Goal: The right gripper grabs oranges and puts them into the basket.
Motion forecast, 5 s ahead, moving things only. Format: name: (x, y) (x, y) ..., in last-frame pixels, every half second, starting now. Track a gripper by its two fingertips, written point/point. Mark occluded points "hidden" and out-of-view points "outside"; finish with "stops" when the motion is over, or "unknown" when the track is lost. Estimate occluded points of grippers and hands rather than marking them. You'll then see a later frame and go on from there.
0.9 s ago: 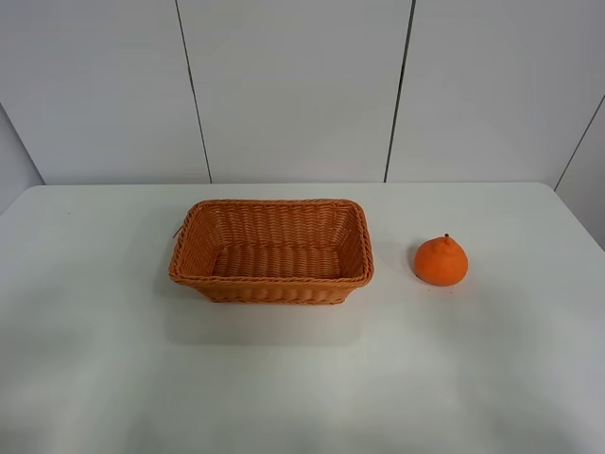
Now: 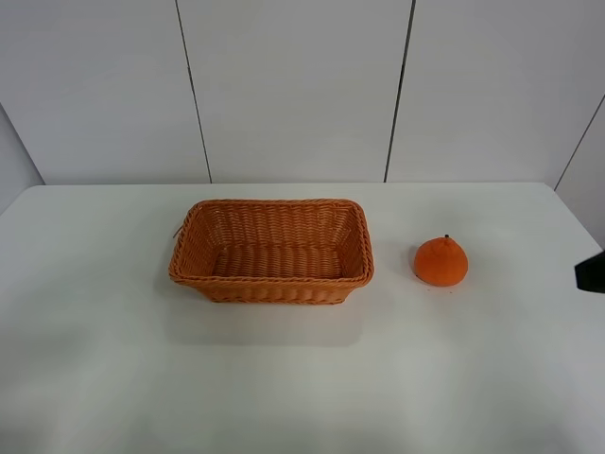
orange with stem: (441, 261) (441, 261) (441, 261) (441, 261) (442, 262) (445, 249) (455, 198) (418, 185) (349, 212) (281, 239) (272, 246)
black robot gripper: outside outside (441, 231)/(500, 223) (433, 243)/(490, 235) (419, 263)/(474, 255) (426, 255)/(465, 244) (442, 202)/(472, 188) (402, 191)/(436, 175) (327, 222)/(367, 204) (256, 249)/(301, 229) (250, 194)/(302, 169)

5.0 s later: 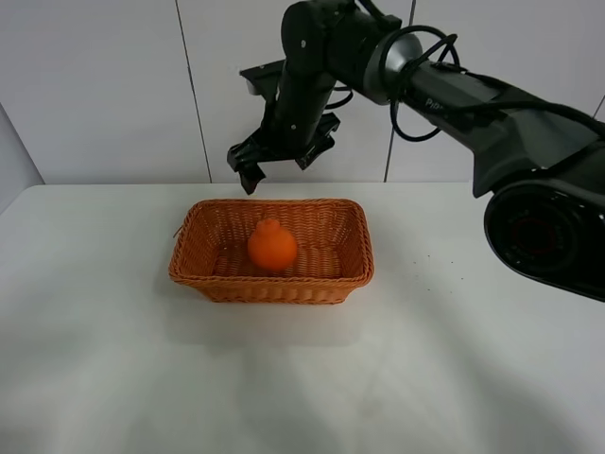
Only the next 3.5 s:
black robot gripper: (250, 194)/(302, 169) (369, 155)/(422, 145) (420, 153)/(475, 148) (463, 176)/(530, 172) outside outside outside outside

